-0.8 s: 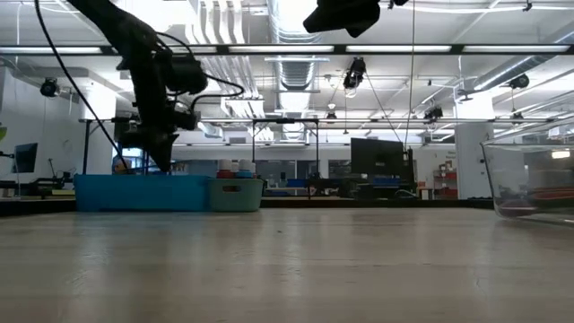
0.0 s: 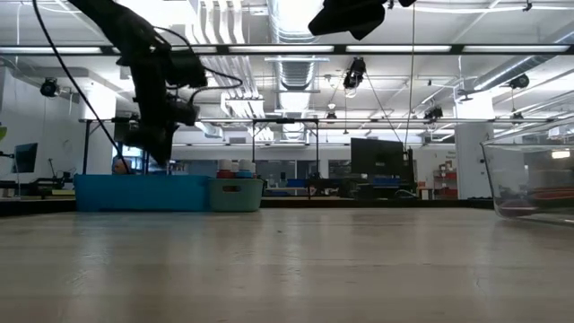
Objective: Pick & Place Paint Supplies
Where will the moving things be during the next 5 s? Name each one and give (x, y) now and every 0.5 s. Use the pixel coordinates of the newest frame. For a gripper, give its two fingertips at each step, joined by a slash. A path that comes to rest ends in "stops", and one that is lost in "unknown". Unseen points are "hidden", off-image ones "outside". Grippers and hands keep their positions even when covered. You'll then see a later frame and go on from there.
robot's left gripper: (169, 157)/(164, 164) (191, 27)/(180, 18) (161, 51)/(146, 43) (142, 56)/(121, 48) (136, 81)/(117, 76) (135, 74)/(116, 68) (135, 74)/(117, 69) (136, 77)/(117, 72) stops
robot's right gripper: (326, 6)/(312, 26) outside/(318, 18) outside/(319, 6) outside outside outside outside outside outside/(515, 4) outside/(570, 10) (567, 30)/(519, 38)

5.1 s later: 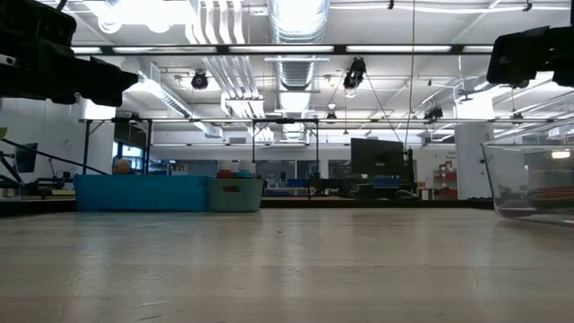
robot's right gripper: (554, 34)/(510, 41) (494, 58)/(469, 64) (492, 64)/(466, 72) stops

